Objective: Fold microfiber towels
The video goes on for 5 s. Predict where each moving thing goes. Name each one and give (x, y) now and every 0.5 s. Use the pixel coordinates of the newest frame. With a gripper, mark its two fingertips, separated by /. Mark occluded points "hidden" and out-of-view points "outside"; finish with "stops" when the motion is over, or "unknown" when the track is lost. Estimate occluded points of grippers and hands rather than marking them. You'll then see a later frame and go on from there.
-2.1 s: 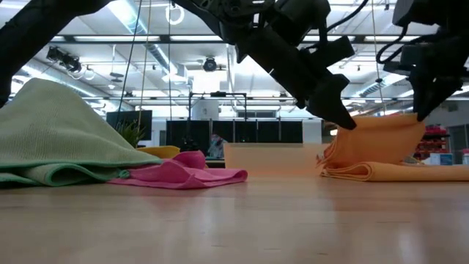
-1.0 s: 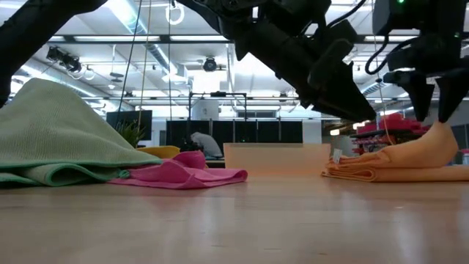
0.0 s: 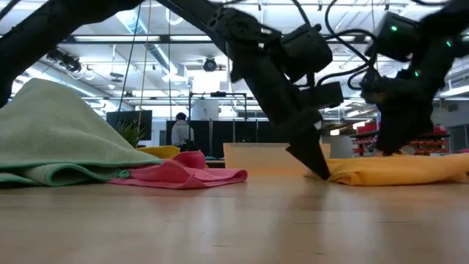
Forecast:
orange microfiber towel: (399, 169) (391, 171) (382, 174) (374, 176) (374, 176) (375, 175) (372, 171) (367, 159) (365, 150) (372, 158) (372, 161)
orange microfiber towel: (390, 175) (383, 178) (377, 180) (370, 183) stops
robot's left gripper: (319, 197)/(319, 197) (245, 167)/(244, 166) (260, 111)/(259, 107) (262, 157)/(268, 141) (269, 166)/(276, 152) (266, 182)/(272, 171) (273, 171)/(274, 169) (280, 113)/(280, 112) (276, 126)/(276, 123) (272, 135)/(278, 123) (277, 124)/(279, 121)
robot's right gripper: (380, 152)/(387, 158) (391, 168)/(395, 177) (389, 127)/(396, 136) (393, 156)/(404, 168) (398, 170)/(407, 178) (397, 170)/(399, 172) (396, 166)/(398, 168) (390, 134)/(392, 136) (385, 140)/(387, 141) (381, 146)/(388, 148) (368, 118)/(377, 130)

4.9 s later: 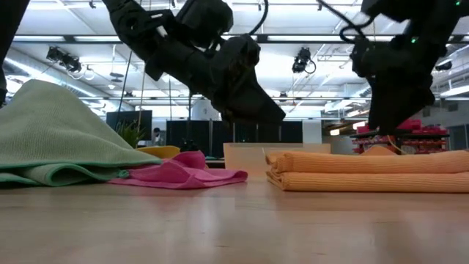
orange microfiber towel: (370, 181) (370, 181) (375, 178) (380, 175) stops
yellow microfiber towel: (157, 155) (157, 155) (157, 155) (157, 155) (169, 142) (194, 103) (192, 80) (162, 97) (133, 114) (121, 117) (121, 110)
green microfiber towel: (59, 142) (59, 142) (59, 142) (59, 142) (64, 139) (69, 140) (62, 147) stops
robot's left gripper: (281, 124)/(284, 118) (234, 96)/(234, 96) (173, 131)/(174, 131) (174, 145)/(168, 150) (181, 147)/(180, 148) outside outside (123, 53)/(122, 51) (104, 47)/(102, 44) outside outside
robot's right gripper: (373, 127)/(384, 134) (353, 161)/(354, 162) (385, 177)/(385, 177) (355, 143)/(355, 143) (352, 71)/(352, 72) (362, 49)/(362, 50) (393, 32)/(392, 34) (321, 39)/(320, 42) (301, 87)/(299, 88) (295, 100)/(273, 93) (264, 148)/(243, 134)

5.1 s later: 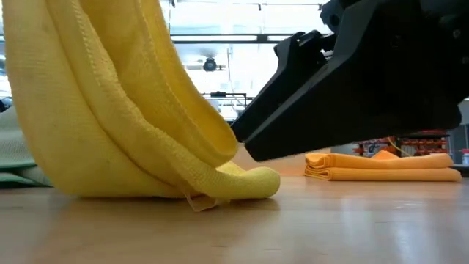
yellow microfiber towel: (121, 109) (135, 109) (140, 109) (160, 106) (205, 93) (250, 74) (290, 72) (312, 140) (333, 189) (336, 158) (324, 134)
robot's left gripper: outside outside outside outside outside outside outside outside (310, 160)/(311, 157) (303, 37)/outside (314, 122)/(318, 118)
robot's right gripper: (259, 143)/(241, 130) (243, 143)/(233, 130) (238, 145)/(231, 135) (230, 144)/(229, 144) outside outside outside outside outside outside outside

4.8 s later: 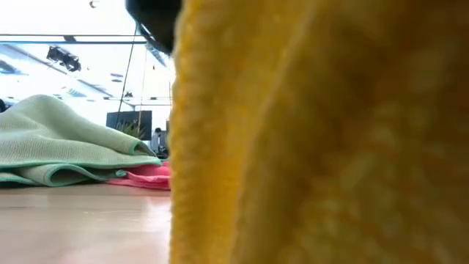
yellow microfiber towel: (322, 136) (326, 132) (349, 176) (364, 203) (355, 203) (337, 204) stops
robot's left gripper: (277, 24)/outside (334, 196)/(334, 196) (308, 177)/(309, 177) (279, 173)/(279, 173) (285, 199)/(285, 200) (409, 44)/(410, 43) (298, 77)/(298, 77) (234, 155)/(194, 163) (217, 205)/(169, 230) (226, 202)/(201, 216) (228, 201)/(206, 214)

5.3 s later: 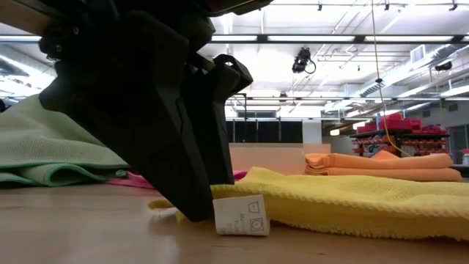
yellow microfiber towel: (337, 204) (340, 200) (339, 180) (350, 175) (352, 177) (352, 178) (352, 180) (352, 179) (354, 175) (355, 170) (352, 170)
robot's left gripper: (227, 201)/(207, 213) (228, 199)/(217, 205) (268, 115)/(268, 115) (285, 117)/(284, 117) (289, 123)/(289, 123) (284, 129)/(284, 129) (282, 132)/(283, 131) (289, 104)/(289, 104) (283, 83)/(283, 83) (279, 91)/(279, 91) (270, 93)/(270, 93)
robot's right gripper: outside outside outside outside outside outside outside outside outside (453, 93)/(453, 93) outside

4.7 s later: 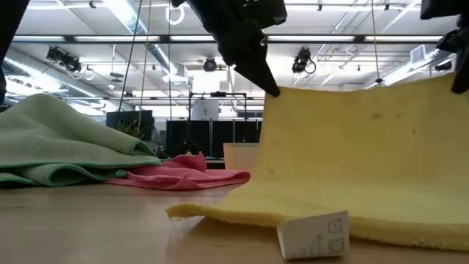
yellow microfiber towel: (355, 169) (350, 178) (348, 188) (345, 185) (340, 185) (337, 178) (335, 185) (333, 214) (333, 214) (326, 213) (346, 210)
robot's left gripper: (278, 93)/(278, 93) (258, 121)/(258, 121) (246, 153)/(246, 153) (219, 151)/(218, 151) (212, 151)/(211, 150) (225, 126)/(223, 125) (212, 117)/(210, 117) (225, 126)/(203, 116) (299, 173)/(299, 173) (259, 199)/(258, 199) (303, 67)/(303, 66)
robot's right gripper: (467, 88)/(467, 88) outside outside outside outside outside outside outside outside outside (446, 97)/(446, 97)

